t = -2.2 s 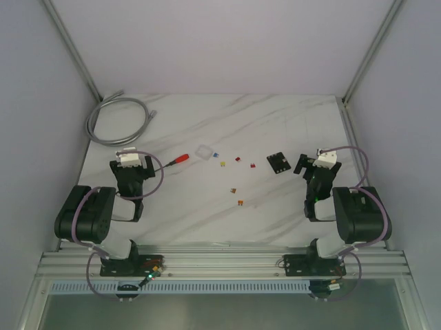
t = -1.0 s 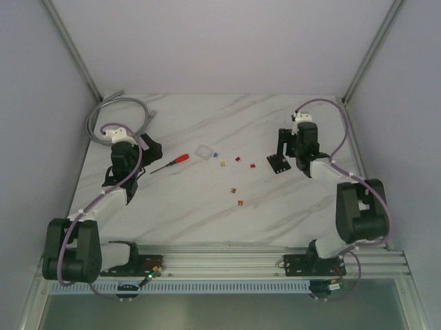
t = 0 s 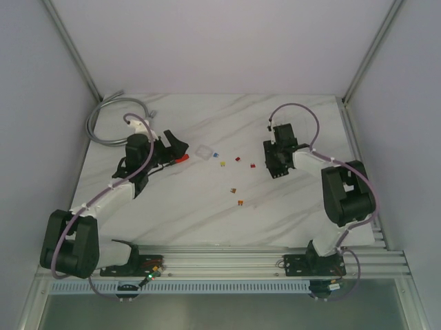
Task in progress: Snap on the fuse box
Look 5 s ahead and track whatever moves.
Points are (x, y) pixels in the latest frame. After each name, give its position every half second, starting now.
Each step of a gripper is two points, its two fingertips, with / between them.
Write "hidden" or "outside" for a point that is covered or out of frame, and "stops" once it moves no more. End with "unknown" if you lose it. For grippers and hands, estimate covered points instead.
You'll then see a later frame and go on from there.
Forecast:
black fuse box: (277, 168) (266, 182) (259, 191) stops
robot's left gripper: (170, 149)/(187, 145) (181, 160)/(199, 157) (179, 167)/(197, 163) (179, 169)/(196, 165) (179, 169)/(196, 165) (179, 170)/(196, 165) (180, 170)/(198, 166) (181, 171)/(198, 166) (188, 171)/(204, 169) (206, 174)/(219, 175) (219, 170)/(226, 172)
robot's right gripper: (268, 163)/(279, 161) (256, 179)/(268, 177) (243, 183)/(261, 181) (235, 194)/(247, 193) (235, 199)/(245, 198) (236, 200)/(243, 199) (235, 200)/(243, 200) (237, 201)/(242, 200) (237, 197)/(241, 197) (230, 169)/(235, 170) (229, 163)/(233, 165)

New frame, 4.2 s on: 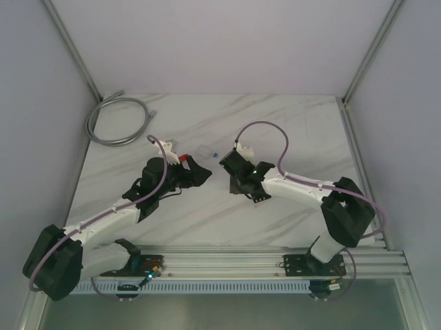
orange blade fuse: hidden hidden hidden hidden hidden (229, 167) (233, 176) (234, 176) stops
robot's left gripper: (196, 172)/(211, 171) (213, 173)/(224, 175) (222, 167)/(229, 169) (225, 166)/(226, 167) (224, 167)/(224, 167) (228, 167)/(228, 167) (233, 176)/(233, 176) (235, 177)/(235, 177) stops
robot's right gripper: (234, 188)/(238, 188) (228, 162)/(233, 163) (227, 163)/(231, 164) (225, 163)/(229, 164) (226, 162)/(233, 164) (234, 163)/(240, 159) (232, 174)/(234, 168) (234, 175)/(234, 172) (235, 177)/(235, 174) stops

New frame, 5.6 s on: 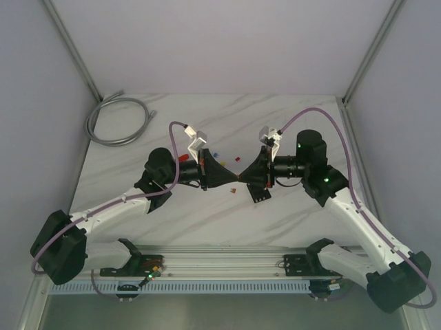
robot's left gripper: (238, 178)/(238, 178) (239, 180)/(239, 180) (237, 181)/(237, 182) (211, 157)/(221, 166) (189, 160)/(207, 161) (188, 165)/(206, 165) stops
robot's right gripper: (238, 179)/(238, 177) (237, 181)/(237, 179) (237, 183)/(237, 181) (248, 176)/(249, 176) (260, 177)/(261, 176) (259, 181)/(260, 180) stops

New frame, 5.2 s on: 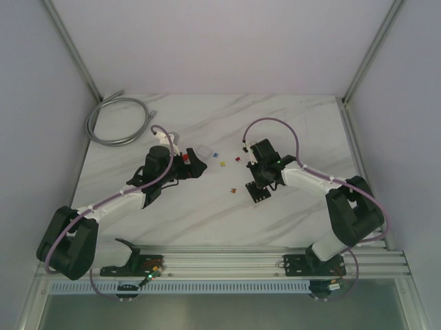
robot's right gripper: (258, 183)/(259, 183) (257, 185)/(260, 183) (256, 185)/(260, 183) (257, 184)/(260, 183) (256, 181)/(257, 181) (257, 181)/(257, 181) (260, 185)/(260, 185) (260, 188)/(262, 188) (261, 190)/(263, 190) stops

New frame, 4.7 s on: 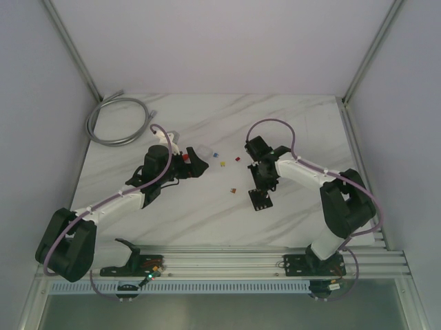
robot's left gripper: (190, 165)/(208, 165) (190, 165)/(208, 165) (190, 165)/(208, 164) (188, 162)/(206, 161) (187, 162)/(205, 161) (184, 163)/(202, 161) (173, 173)/(189, 165) (172, 171)/(187, 163) (172, 171)/(187, 163) (173, 172)/(188, 164) (186, 176)/(197, 170)
robot's right gripper: (262, 192)/(262, 192) (262, 192)/(262, 192) (261, 193)/(261, 193) (260, 192)/(260, 192) (252, 191)/(255, 191) (237, 183)/(246, 179) (230, 189)/(236, 180) (231, 194)/(236, 187) (231, 194)/(234, 189) (230, 194)/(233, 190) (228, 189)/(231, 186)

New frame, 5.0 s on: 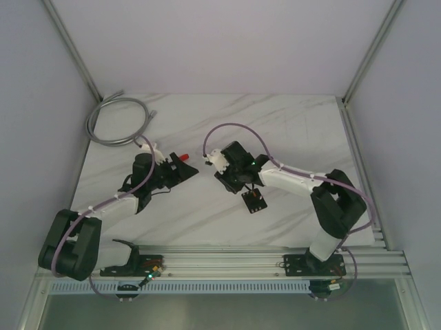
orange blade fuse: hidden hidden hidden hidden hidden hidden (214, 162) (212, 159) (214, 158) (217, 160) (227, 168)
robot's left gripper: (187, 177)/(198, 170) (207, 178)/(214, 174) (214, 172)/(219, 169) (216, 171)/(218, 170) (217, 172)/(219, 171) (219, 172)/(219, 172) (213, 158)/(213, 158) (211, 154)/(211, 154) (214, 154)/(214, 154) (214, 156)/(214, 155) (197, 162)/(208, 159)
robot's right gripper: (228, 189)/(230, 186) (222, 178)/(224, 174) (218, 179)/(220, 175) (217, 177)/(220, 174) (217, 177)/(220, 174) (217, 177)/(221, 172) (217, 170)/(225, 163) (215, 160)/(219, 157) (215, 158)/(216, 157) (218, 159)/(218, 159) (233, 170)/(233, 170)

